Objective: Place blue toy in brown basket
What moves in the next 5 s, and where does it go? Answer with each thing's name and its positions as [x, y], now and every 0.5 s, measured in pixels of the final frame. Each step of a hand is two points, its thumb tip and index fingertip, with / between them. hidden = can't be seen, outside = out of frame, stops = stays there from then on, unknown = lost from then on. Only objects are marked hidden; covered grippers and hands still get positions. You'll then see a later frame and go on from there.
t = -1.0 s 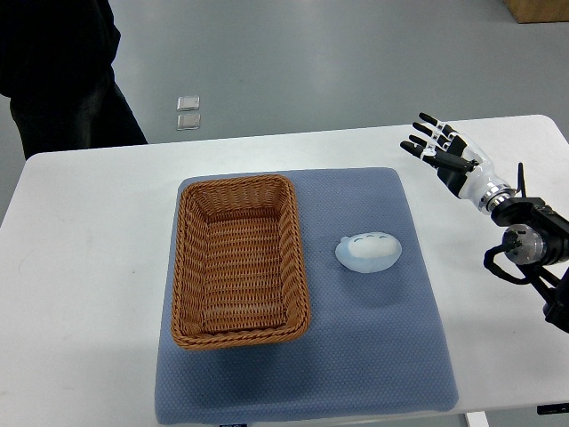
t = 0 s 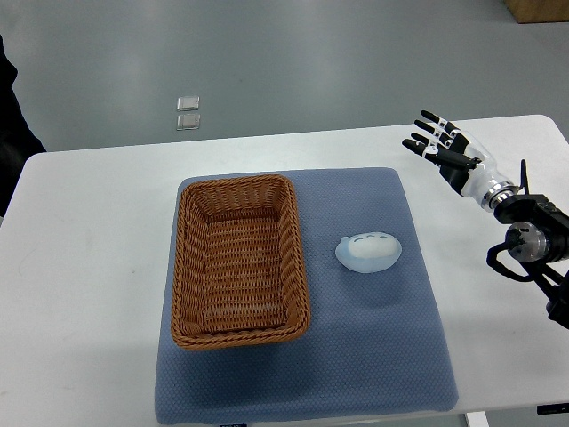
light blue plush toy: [368, 252] [368, 252] [368, 252] [368, 252] [368, 252] [366, 241] [365, 229] [344, 202] [276, 210] [243, 235] [253, 273]
white and black robot hand: [404, 142]/[422, 112] [409, 126]/[427, 93] [397, 131]/[404, 80] [392, 192]/[370, 142] [386, 253]/[336, 204] [378, 246]/[337, 208] [371, 239]/[339, 211] [346, 212]/[321, 189] [279, 221]/[251, 198] [256, 227]/[226, 197] [299, 181]/[269, 126]

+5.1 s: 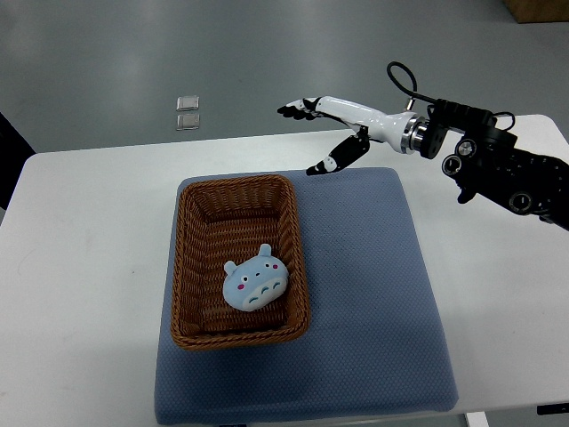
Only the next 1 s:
white and black robot hand: [308, 172]/[278, 111] [371, 131]/[383, 84] [410, 117]/[436, 94]

